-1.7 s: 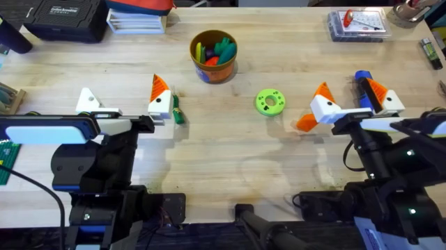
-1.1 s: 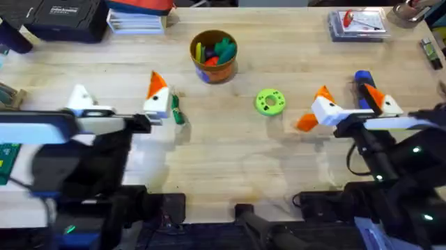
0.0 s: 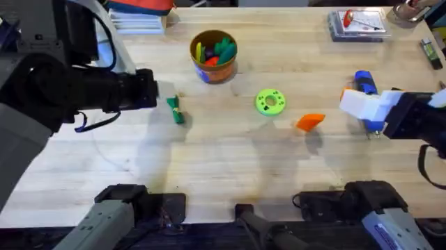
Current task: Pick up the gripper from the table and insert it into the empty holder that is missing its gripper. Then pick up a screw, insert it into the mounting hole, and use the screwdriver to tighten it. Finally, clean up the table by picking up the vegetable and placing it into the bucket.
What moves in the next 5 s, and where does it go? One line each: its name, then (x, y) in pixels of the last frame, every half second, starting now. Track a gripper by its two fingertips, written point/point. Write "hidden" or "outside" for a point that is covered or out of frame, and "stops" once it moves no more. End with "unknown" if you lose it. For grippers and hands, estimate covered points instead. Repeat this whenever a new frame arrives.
left gripper: (87, 94)/(148, 89) (99, 68)/(169, 74) (112, 43)/(191, 59) (128, 33)/(211, 59) (160, 78)/(225, 109) (180, 95)/(232, 128) (181, 96)/(233, 130) (188, 101)/(237, 140) (197, 107)/(241, 154) stops
right gripper: (344, 89)/(392, 89) (344, 89)/(392, 89) (344, 89)/(392, 89) (344, 89)/(392, 89) (344, 89)/(392, 89) (344, 89)/(392, 89) (344, 89)/(392, 89) (341, 91)/(388, 89) (330, 103)/(370, 93) (315, 127)/(339, 101) (311, 128)/(332, 104)

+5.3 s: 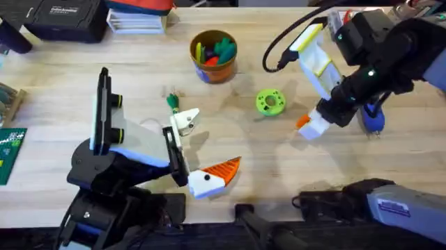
orange gripper finger: (309, 122) (309, 122) (309, 120) (300, 86) (262, 95) (256, 109) (231, 124) (214, 122) (206, 118) (201, 113) (199, 112)
left gripper: (199, 108)/(242, 156) (199, 108)/(242, 156) (199, 108)/(242, 156) (199, 108)/(242, 156) (199, 108)/(242, 156) (199, 108)/(242, 156) (199, 108)/(242, 156) (198, 108)/(241, 155) (194, 106)/(239, 151) (191, 103)/(237, 144) (188, 102)/(235, 140)
right gripper: (309, 128)/(328, 106) (308, 127)/(323, 109) (307, 122)/(313, 117) (297, 86)/(301, 90) (259, 95)/(263, 102) (255, 106)/(259, 114) (229, 123)/(233, 131) (213, 120)/(217, 128) (205, 116)/(210, 125) (199, 111)/(204, 120) (197, 109)/(202, 117)

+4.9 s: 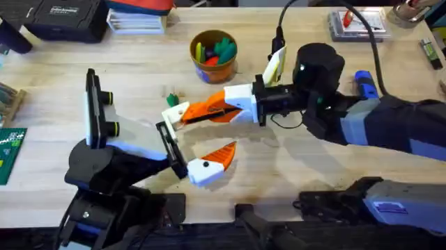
orange gripper finger: (199, 112) (196, 112) (192, 113) (189, 111) (193, 111) (190, 111) (187, 110) (186, 110) (188, 111) (198, 118) (202, 121)
left gripper: (189, 102)/(236, 141) (187, 101)/(235, 139) (185, 100)/(234, 137) (183, 98)/(233, 133) (188, 100)/(236, 140) (184, 99)/(233, 135) (181, 98)/(231, 132) (181, 97)/(231, 131) (187, 100)/(233, 135) (213, 114)/(239, 150) (223, 121)/(242, 157)
right gripper: (197, 109)/(202, 117) (194, 108)/(199, 117) (188, 110)/(192, 119) (186, 107)/(191, 116) (191, 105)/(196, 115) (186, 104)/(191, 115) (182, 103)/(186, 114) (181, 103)/(185, 113) (181, 101)/(187, 113) (182, 94)/(194, 112) (208, 65)/(220, 86)

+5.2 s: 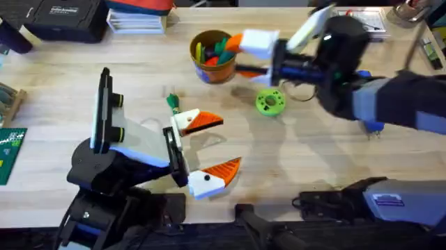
right gripper: (225, 48)/(235, 69) (252, 65)/(280, 77) (257, 89)/(281, 88) (261, 110)/(281, 98) (261, 111)/(278, 100) (262, 110)/(276, 102) (264, 109)/(274, 103) (265, 108)/(271, 104) (267, 104)/(270, 102) (259, 91)/(263, 89) (228, 90)/(231, 88)

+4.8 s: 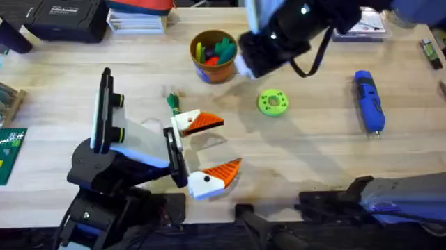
left gripper: (224, 122)/(242, 158) (224, 122)/(242, 158) (224, 122)/(242, 159) (224, 122)/(242, 159) (224, 122)/(242, 159) (224, 122)/(242, 159) (224, 122)/(242, 159) (224, 122)/(242, 159) (224, 122)/(242, 159) (224, 122)/(242, 159) (227, 128)/(238, 150)
right gripper: (248, 76)/(252, 74) (197, 111)/(201, 109) (192, 112)/(195, 110) (190, 115)/(193, 113) (188, 118)/(192, 116) (188, 120)/(192, 117) (196, 121)/(206, 113) (210, 122)/(228, 107) (224, 123)/(251, 101) (267, 147)/(288, 118) (290, 169)/(303, 130)

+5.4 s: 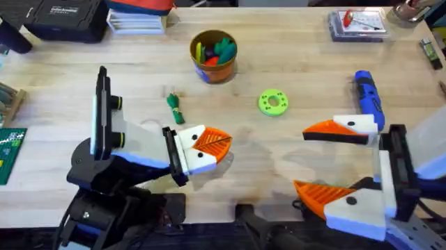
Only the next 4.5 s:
blue electric screwdriver: (369, 102) (369, 102) (369, 102) (369, 102) (369, 102) (367, 101) (380, 88) (391, 71) (371, 61) (313, 51)
right gripper: (293, 181)/(302, 134) (316, 144)/(332, 112) (338, 107)/(361, 90) (354, 81)/(383, 75) (348, 95)/(376, 87) (354, 90)/(370, 86) (369, 73)/(388, 69) (380, 55)/(405, 52) (361, 46)/(394, 40) (309, 34)/(342, 23)

